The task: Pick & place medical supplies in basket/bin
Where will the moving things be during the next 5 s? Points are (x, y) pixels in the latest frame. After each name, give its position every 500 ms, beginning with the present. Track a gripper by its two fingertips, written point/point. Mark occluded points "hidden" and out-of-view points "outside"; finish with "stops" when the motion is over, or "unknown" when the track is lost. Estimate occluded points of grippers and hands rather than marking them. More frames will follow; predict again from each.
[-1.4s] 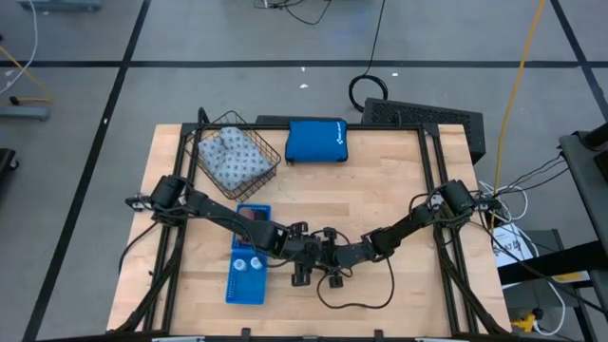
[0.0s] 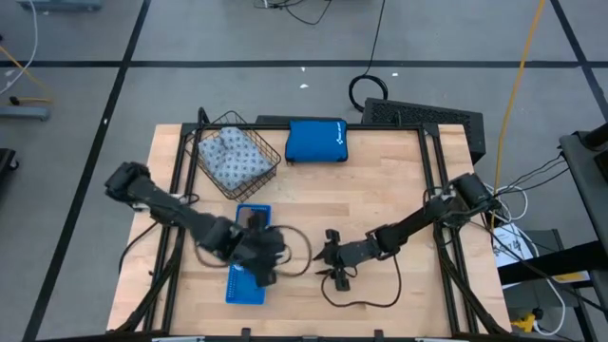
robot's left gripper: (283, 245)/(285, 254) (246, 279)/(248, 287) (247, 278)/(249, 285) (249, 270)/(255, 284) (251, 263)/(252, 287) (213, 217)/(196, 245) (216, 208)/(204, 235) (217, 207)/(204, 231) (226, 214)/(214, 238) (232, 215)/(222, 238) (234, 214)/(224, 237)
robot's right gripper: (315, 272)/(313, 260) (314, 271)/(313, 260) (314, 271)/(313, 260) (314, 271)/(313, 260) (314, 271)/(313, 259) (314, 271)/(312, 259) (314, 271)/(312, 259) (323, 252)/(321, 240) (364, 234)/(359, 221) (385, 216)/(381, 203) (382, 208)/(380, 196)

